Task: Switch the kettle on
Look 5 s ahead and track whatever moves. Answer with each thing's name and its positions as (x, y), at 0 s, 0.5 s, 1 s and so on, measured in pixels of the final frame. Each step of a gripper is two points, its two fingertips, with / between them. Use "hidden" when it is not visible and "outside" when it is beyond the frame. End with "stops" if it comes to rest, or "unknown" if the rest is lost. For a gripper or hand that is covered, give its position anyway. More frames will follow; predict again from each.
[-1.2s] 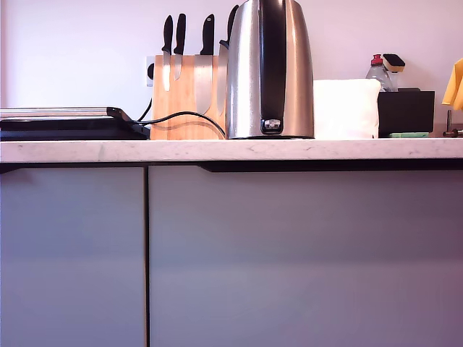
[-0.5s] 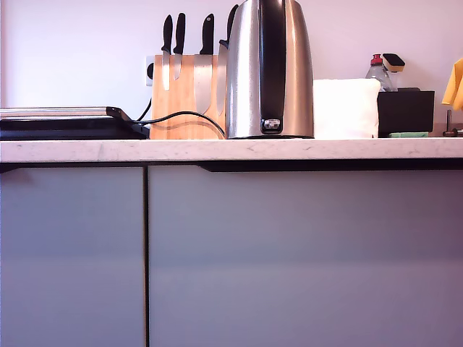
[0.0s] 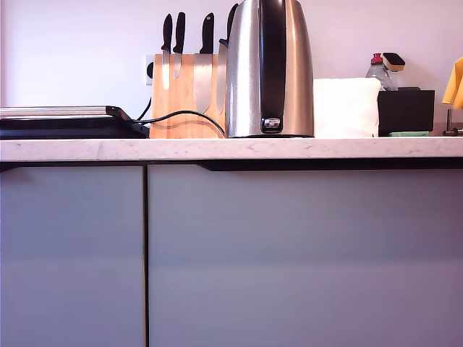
left gripper: outside outside (79, 64)/(77, 67) (82, 64)/(80, 67) (82, 63)/(80, 66) (82, 62)/(80, 66) (81, 62)/(79, 66) (74, 66)/(72, 70) (59, 74)/(56, 77) outside outside
right gripper: outside outside (304, 76)/(307, 78) (282, 96)/(285, 97) (269, 112)/(272, 113) (272, 116)/(275, 117) (270, 104)/(272, 106) (281, 63)/(284, 64) (316, 42)/(320, 43) outside outside

